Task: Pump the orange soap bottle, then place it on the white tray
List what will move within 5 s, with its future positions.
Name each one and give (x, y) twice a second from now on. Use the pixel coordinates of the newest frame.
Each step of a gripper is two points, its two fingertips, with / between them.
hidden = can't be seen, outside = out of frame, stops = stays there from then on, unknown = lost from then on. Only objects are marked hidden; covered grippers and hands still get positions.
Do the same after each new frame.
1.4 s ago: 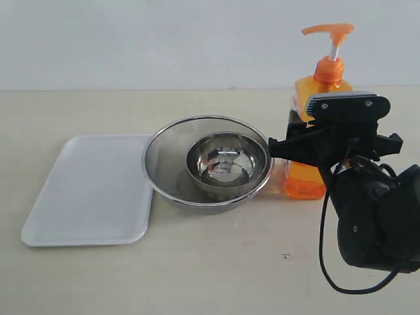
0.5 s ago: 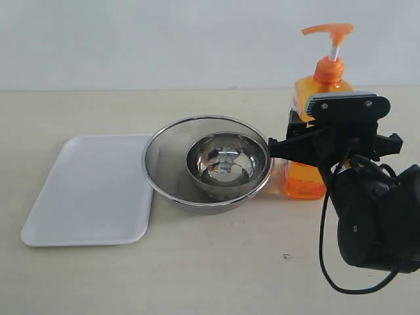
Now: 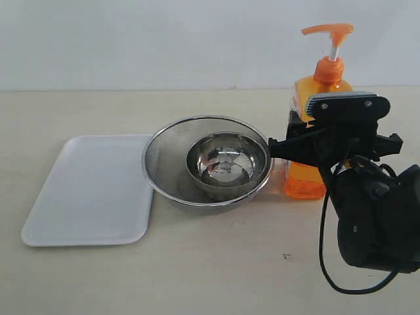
orange soap pump bottle: (316, 126) (316, 126) (316, 126) (316, 126) (316, 126) (316, 126) (316, 126) (316, 126) (316, 126) (313, 121) (310, 114)
robot's right gripper: (294, 117)/(338, 114) (294, 117)/(338, 114) (294, 117)/(338, 114) (294, 117)/(338, 114) (294, 117)/(337, 115) (294, 117)/(337, 115) (293, 118)/(336, 116) (281, 141)/(341, 141) (287, 124)/(345, 126) (294, 122)/(336, 123) (285, 118)/(327, 115)

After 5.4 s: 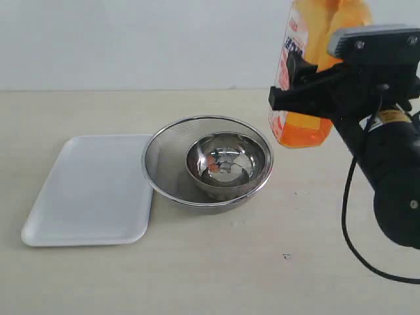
orange soap pump bottle: (316, 58) (260, 23) (151, 13) (119, 47) (87, 82) (70, 107) (74, 118) (77, 125) (81, 128) (86, 135) (86, 135)
robot's right gripper: (292, 45)/(342, 41) outside outside (49, 37)/(102, 20) (42, 90)/(87, 71) (49, 113)/(90, 93) (58, 125)/(98, 106) (63, 126)/(102, 108) (63, 130)/(102, 112) (55, 121)/(101, 102) (52, 122)/(114, 100)

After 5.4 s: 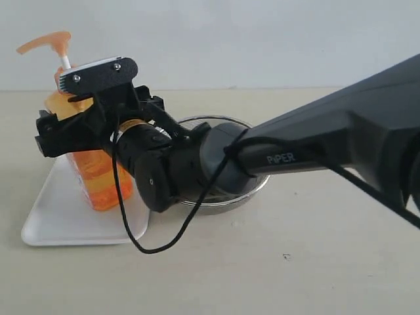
orange soap pump bottle: (86, 135) (86, 135) (84, 136) (79, 141) (78, 146) (77, 151) (78, 156) stops
robot's right gripper: (49, 117)/(115, 95) (41, 111)/(112, 93) (41, 114)/(106, 95) (46, 120)/(95, 101) (51, 90)/(73, 82) (51, 91)/(72, 82) (31, 107)/(90, 85) (73, 96)/(124, 84) (138, 166)/(138, 166) (140, 166)/(140, 166) (178, 160)/(179, 160)

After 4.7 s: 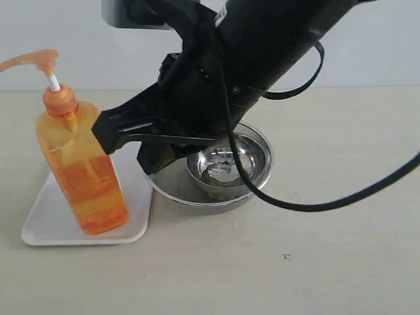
robot's right gripper: (145, 163)/(145, 163) (240, 167)/(240, 167) (407, 177)/(407, 177) outside outside outside outside stops

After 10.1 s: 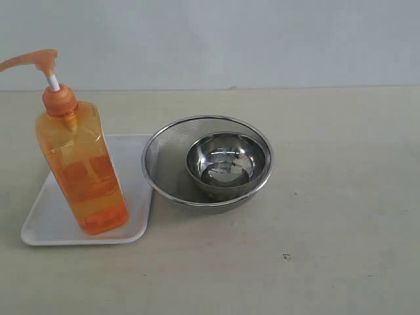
orange soap pump bottle: (78, 156) (78, 156) (78, 156) (78, 156) (78, 156) (83, 154) (94, 147) (84, 142) (83, 140) (86, 140) (88, 140)
white rectangular tray: (92, 189) (92, 189) (92, 189) (92, 189) (92, 189) (92, 189) (92, 185) (90, 181) stops
robot's left gripper: outside (15, 67)/(18, 67) (26, 176)/(29, 176) (70, 199)/(72, 199) (75, 201)/(102, 206) (63, 169)/(119, 173) (41, 163)/(105, 163) (7, 167)/(78, 166) (68, 163)/(128, 169) (59, 149)/(120, 152) (26, 160)/(93, 158)

